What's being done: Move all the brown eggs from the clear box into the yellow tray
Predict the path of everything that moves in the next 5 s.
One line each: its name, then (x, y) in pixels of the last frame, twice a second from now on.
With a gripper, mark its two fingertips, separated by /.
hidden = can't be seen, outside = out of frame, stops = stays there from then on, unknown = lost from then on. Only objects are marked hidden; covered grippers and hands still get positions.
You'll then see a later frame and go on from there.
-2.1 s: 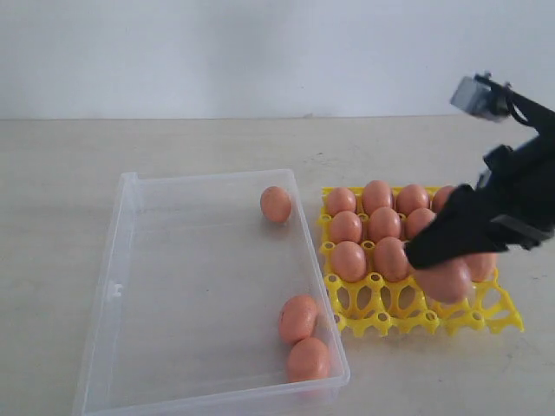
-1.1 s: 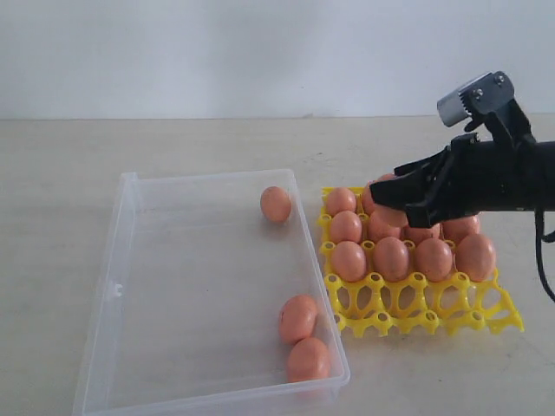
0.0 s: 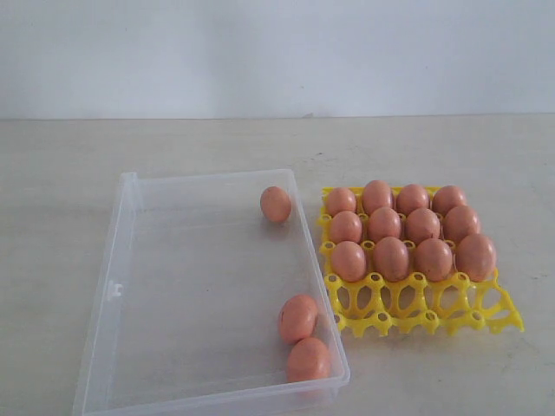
brown egg: hidden (429, 133) (352, 93) (346, 161) (347, 206) (349, 250) (350, 280) (354, 290) (354, 293) (354, 298) (354, 298)
robot's right gripper: outside (413, 150)/(422, 117) (307, 15)/(334, 10) (346, 208)/(369, 203) (347, 276)/(370, 262) (331, 278)/(354, 260) (334, 270)/(358, 253) (341, 284)/(364, 266) (336, 285)/(366, 262) (316, 170)/(337, 160) (224, 151)/(227, 149)

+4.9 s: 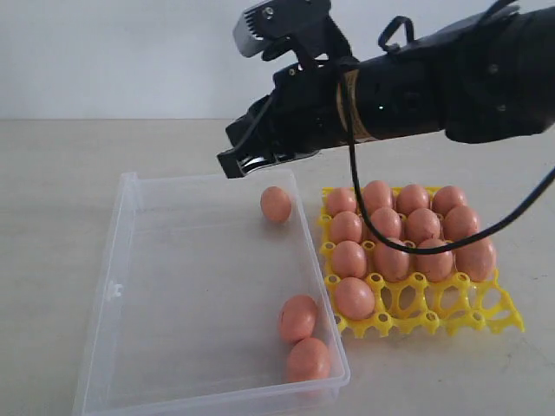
brown egg: (298, 318) (298, 318) (298, 318) (298, 318) (298, 318) (298, 317) (286, 305) (270, 289) (268, 283) (266, 280) (262, 280)
brown egg: (308, 361) (308, 361) (308, 361) (308, 361) (308, 361) (308, 361) (304, 349) (302, 343) stops
robot's right gripper: (230, 137)/(233, 135) (256, 141)/(256, 141) (503, 192)/(503, 192) (308, 328)/(314, 291) (297, 311)/(287, 269) (310, 323)/(294, 283) (294, 319)/(280, 279) (256, 302)/(263, 261) (257, 301)/(262, 260) (253, 280)/(264, 238) (230, 278)/(264, 250)

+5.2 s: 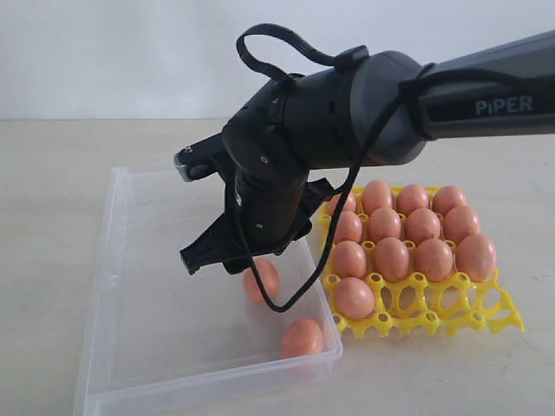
brown egg: (261, 280) (260, 273) (259, 267) hidden hidden hidden (396, 100) (389, 242) (388, 279) (387, 293) (382, 292)
robot's right gripper: (236, 265)/(273, 243) (243, 280)/(282, 265) (246, 286)/(278, 274) (258, 246)/(286, 219) outside (492, 245)/(523, 233) (371, 123)/(397, 107) (367, 256)/(388, 233) (370, 298)/(392, 276) (370, 309)/(391, 287) (367, 309)/(387, 287)

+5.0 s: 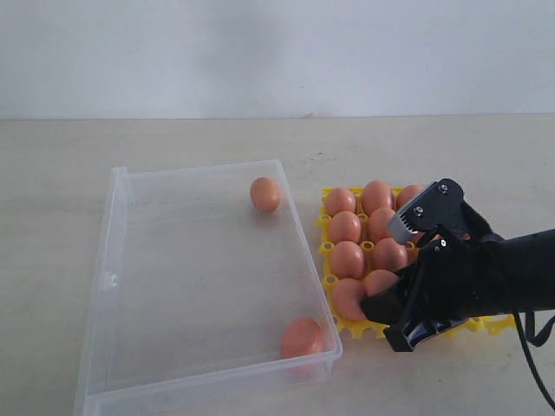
brown egg: (349, 299) (350, 298) (347, 286) (347, 286) (347, 285) (342, 276) stops
brown egg: (382, 292) (388, 296) (395, 289) (390, 285) (387, 284) (385, 279) stops
yellow egg tray: (414, 263) (414, 263) (412, 254) (412, 254) (412, 254) (408, 249) stops
robot's right gripper: (367, 309)/(387, 287) (371, 311)/(397, 285) (343, 262)/(381, 227) (371, 268)/(372, 267) (402, 295)/(404, 293) (406, 301)/(408, 300) (364, 156)/(364, 156) (207, 194)/(220, 184) (198, 204)/(232, 186) (253, 249)/(279, 219) (241, 283)/(250, 236)

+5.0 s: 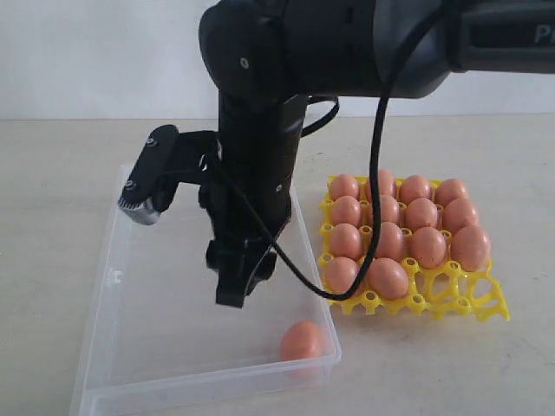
brown egg: (344, 276) (344, 276) (344, 276) (344, 276) (347, 278) (355, 281) (363, 285) stops
brown egg: (388, 278) (388, 278) (388, 278) (388, 278) (392, 279) (399, 280) (407, 282) stops
brown egg: (302, 345) (302, 345) (302, 345) (302, 345) (308, 353) (325, 373) (342, 393) (347, 402) (322, 412) (316, 406) (258, 336)
clear plastic box: (207, 289) (207, 289) (207, 289) (207, 289) (212, 294) (222, 309) (233, 324) (237, 330) (235, 333) stops
yellow egg tray: (409, 249) (409, 249) (409, 249) (409, 249) (411, 249) (415, 249) (420, 249) stops
robot's right gripper: (241, 283)/(250, 236) (245, 327)/(287, 294) (214, 310)/(269, 308) (250, 302)/(303, 304) (255, 325)/(306, 329) (280, 333)/(318, 336) (328, 396)/(370, 395) (327, 400)/(369, 396) outside outside (187, 320)/(228, 304)

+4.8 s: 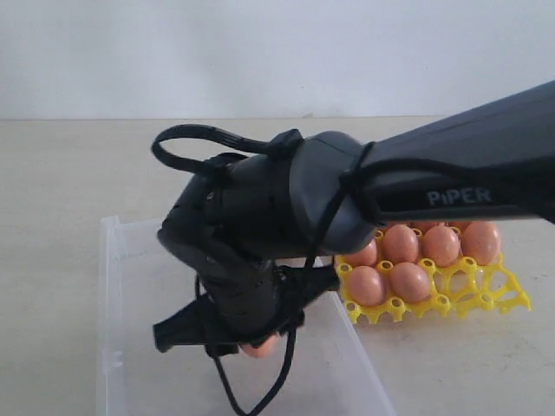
brown egg: (258, 336) hidden hidden hidden hidden (465, 93) (460, 153) (454, 212) (452, 260) (464, 264) (460, 271)
robot's right gripper: (239, 345)/(278, 329) (212, 234)/(254, 224) (451, 68)/(497, 57) outside outside (419, 172)/(432, 146) (423, 259)/(437, 234) (452, 255)/(478, 247) (434, 273)/(460, 260) (445, 273)/(472, 259) (436, 289)/(463, 278)

